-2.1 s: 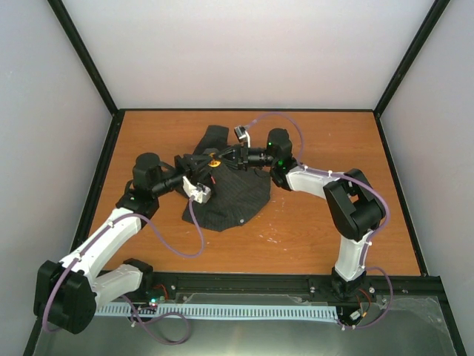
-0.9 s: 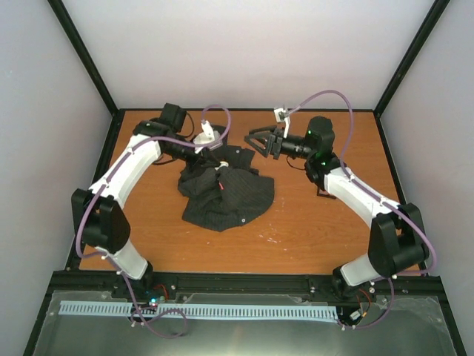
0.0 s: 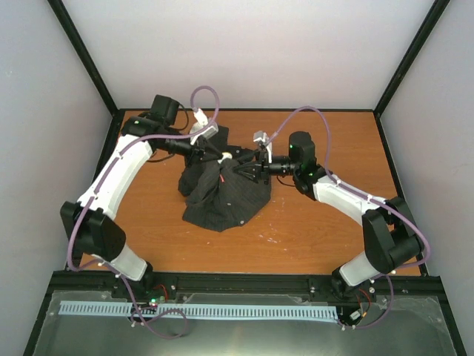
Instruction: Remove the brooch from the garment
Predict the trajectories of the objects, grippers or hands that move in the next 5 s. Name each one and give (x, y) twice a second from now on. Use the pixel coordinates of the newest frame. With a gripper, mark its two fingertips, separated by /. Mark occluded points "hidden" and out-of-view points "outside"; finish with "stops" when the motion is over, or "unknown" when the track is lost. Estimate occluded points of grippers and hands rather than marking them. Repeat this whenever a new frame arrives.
round brooch: (227, 156) (228, 106) (228, 111) (222, 120) (225, 136) (228, 151) (227, 153) (228, 154) (226, 154) (225, 153) (232, 144)
dark pinstriped shirt: (224, 185) (232, 165) (238, 178) (232, 187) (232, 194) stops
robot's left gripper: (221, 156)/(221, 157) (221, 107)/(221, 108) (221, 111)/(221, 111) (217, 122)/(217, 123) (223, 150)/(223, 150) (226, 153)/(226, 153) (223, 153)/(224, 154) (223, 154)/(223, 155) (223, 154)/(223, 154) (223, 153)/(223, 153) (218, 137)/(224, 161)
robot's right gripper: (234, 170)/(236, 162) (252, 131)/(253, 120) (240, 143)/(242, 131) (239, 139)/(241, 137) (232, 155)/(234, 142) (233, 162)/(232, 153) (231, 161)/(230, 151) (232, 153)/(233, 141) (230, 152)/(230, 150) (227, 153)/(227, 152) (236, 144)/(236, 144)

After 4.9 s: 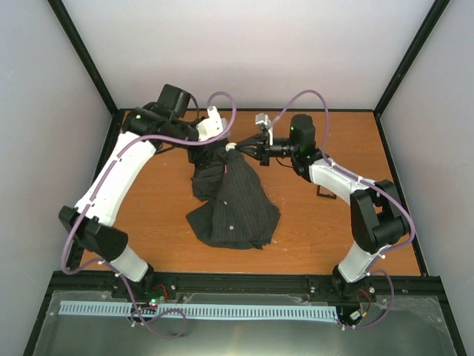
round brooch: (231, 146) (239, 132) (240, 125) (240, 125) (243, 125) (243, 127) (243, 128) (242, 128) (240, 129) (238, 130) hidden
dark pinstriped shirt: (232, 198) (233, 190) (236, 185) (237, 184) (239, 185) (239, 186) (239, 187) (239, 187) (238, 188) (238, 188) (233, 174)
robot's left gripper: (219, 138)/(225, 163) (219, 142)/(225, 164) (214, 119)/(219, 130) (233, 118)/(237, 129) (225, 128)/(230, 154) (237, 129)/(240, 139) (236, 131)/(238, 136) (235, 132)/(236, 134) (235, 135)/(235, 136) (231, 135)/(231, 135) (211, 98)/(212, 99)
robot's right gripper: (235, 147)/(235, 147) (244, 134)/(244, 134) (246, 127)/(246, 126) (247, 127)/(247, 127) (249, 126)/(249, 126) (249, 129)/(249, 129) (248, 129)/(248, 129) (247, 129)/(247, 129) (245, 131)/(245, 131) (255, 132)/(256, 122) (268, 108)/(281, 98)

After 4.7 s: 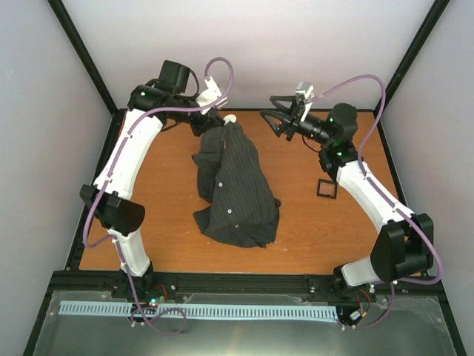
round brooch: (230, 119) hidden (241, 156) (241, 161) (239, 165) (238, 165) (238, 162) (240, 157) stops
dark pinstriped shirt: (236, 186) (231, 164) (230, 163) (230, 171) stops
robot's left gripper: (222, 122)/(222, 122) (207, 83)/(207, 83) (233, 151)/(234, 152) (233, 167)/(233, 167) (232, 167)/(232, 168) (232, 168)/(232, 169) (230, 165)/(232, 177) (235, 163)/(236, 170) (230, 152)/(232, 167) (230, 153)/(230, 162) (234, 160)/(234, 165)
robot's right gripper: (262, 112)/(271, 99) (274, 110)/(289, 99) (278, 130)/(300, 115) (253, 164)/(256, 153) (244, 171)/(244, 161) (243, 166)/(243, 165) (245, 163)/(245, 163) (246, 159)/(246, 159) stops

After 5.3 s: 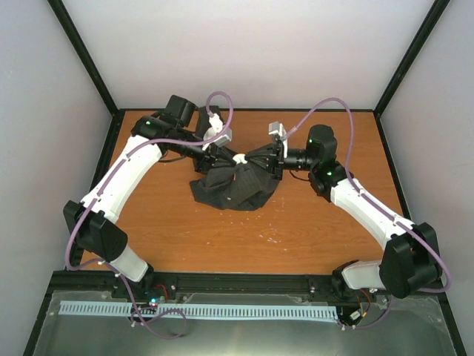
round brooch: (240, 158) (243, 155) (245, 152) (247, 149) (247, 148) (246, 146) (244, 145) (242, 144) (240, 143) (239, 142) (244, 147)
robot's left gripper: (235, 164)/(235, 165) (238, 159)/(238, 160) (241, 157)/(241, 158) (242, 156)/(242, 156) (243, 154)/(243, 155) (242, 153)/(242, 154) (240, 151)/(240, 151) (239, 151)/(239, 151) (236, 150)/(236, 150) (234, 148)/(234, 148) (240, 153)/(240, 153)
robot's right gripper: (245, 157)/(245, 156) (245, 154)/(252, 141) (248, 155)/(252, 147) (251, 151)/(252, 147) (250, 150)/(251, 146) (249, 148)/(249, 146) (246, 145)/(246, 143) (243, 145)/(244, 143) (241, 143)/(242, 142) (236, 144)/(239, 142) (243, 151)/(248, 145)

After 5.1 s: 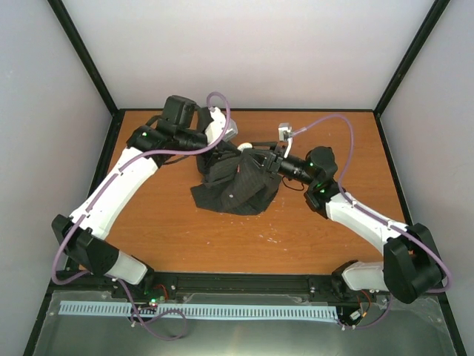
round brooch: (244, 148) (239, 140) (238, 141) (231, 135) (228, 130) (240, 137) (244, 140) stops
dark pinstriped shirt: (233, 174) (234, 175) (234, 174) (231, 175) (230, 176) (227, 188) stops
robot's left gripper: (239, 153)/(239, 153) (234, 142)/(234, 143) (233, 142)/(233, 143) (225, 138)/(225, 138) (223, 131)/(223, 132) (237, 137)/(238, 137) (242, 152)/(242, 152) (242, 151)/(242, 151) (242, 147)/(243, 148) stops
robot's right gripper: (244, 151)/(249, 145) (242, 155)/(245, 151) (237, 151)/(237, 151) (233, 155)/(233, 155) (232, 159)/(233, 157) (249, 153)/(254, 140) (252, 154)/(252, 142) (252, 151)/(251, 144) (245, 150)/(244, 145) (247, 146)/(246, 143) (246, 143)/(246, 141)

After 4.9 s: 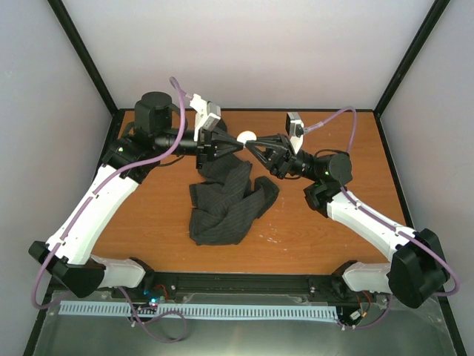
round brooch: (247, 139) (244, 136) (241, 133) (240, 130) (239, 128) (240, 129) (241, 130) (239, 129) (236, 130) (228, 146) (224, 161)
robot's left gripper: (242, 146)/(243, 146) (241, 143)/(241, 143) (238, 141)/(239, 141) (236, 138)/(236, 139) (235, 137)/(235, 137) (237, 137)/(237, 137) (239, 143)/(239, 143) (238, 139)/(238, 140) (234, 136)/(235, 136) (218, 145)/(218, 146) (218, 159)/(218, 160)
robot's right gripper: (246, 143)/(246, 142) (244, 139)/(244, 138) (241, 136)/(241, 134) (238, 132)/(240, 130) (237, 129)/(241, 126) (243, 131)/(247, 127) (250, 128)/(257, 121) (261, 128)/(265, 121) (255, 134)/(259, 128) (251, 142)/(254, 136) (237, 158)/(240, 155)

